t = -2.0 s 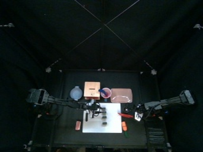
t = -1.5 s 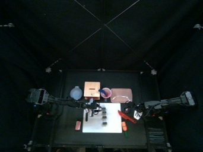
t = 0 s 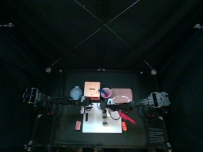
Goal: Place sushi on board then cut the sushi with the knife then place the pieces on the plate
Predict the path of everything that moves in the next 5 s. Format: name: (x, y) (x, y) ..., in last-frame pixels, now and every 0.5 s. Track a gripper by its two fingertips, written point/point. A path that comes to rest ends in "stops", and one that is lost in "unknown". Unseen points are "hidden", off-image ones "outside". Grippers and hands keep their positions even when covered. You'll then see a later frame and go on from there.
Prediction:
sushi roll piece: (104, 109) (104, 109) (104, 109) (109, 103) (114, 98) (115, 96) stops
sushi roll piece: (104, 113) (104, 113) (104, 113) (104, 113) (104, 113) (104, 113) (104, 113) (104, 113) (104, 113) (106, 112) (108, 110)
right gripper: (105, 113)/(106, 108) (104, 112)/(105, 107) (104, 111)/(104, 108) (108, 105)/(109, 102) (113, 99)/(115, 96) (113, 102)/(115, 98) (109, 109)/(111, 104) (107, 112)/(108, 107) (105, 115)/(105, 110) (106, 114)/(106, 110) (108, 111)/(108, 108)

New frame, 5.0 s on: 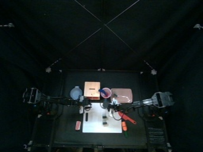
sushi roll piece: (108, 110) (119, 98) (120, 96) hidden (121, 96) stops
sushi roll piece: (105, 118) (105, 118) (105, 118) (105, 118) (105, 117) (108, 114) (110, 111) (121, 100) (124, 98) hidden (125, 98)
right gripper: (108, 111)/(108, 108) (118, 100)/(120, 96) (118, 99)/(120, 96) (113, 108)/(114, 103) (107, 120)/(107, 115) (109, 116)/(109, 112) (110, 112)/(110, 109) (120, 101)/(122, 98) (123, 99)/(126, 96) (117, 110)/(118, 106) (108, 125)/(108, 120)

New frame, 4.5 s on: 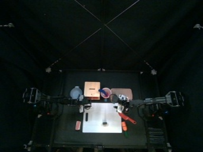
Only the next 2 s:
sushi roll piece: (105, 124) (105, 124) (105, 122) (106, 120) (115, 104)
right gripper: (117, 110)/(118, 106) (108, 125)/(108, 120) (108, 124)/(107, 119) (107, 122)/(106, 118) (115, 105)/(116, 102)

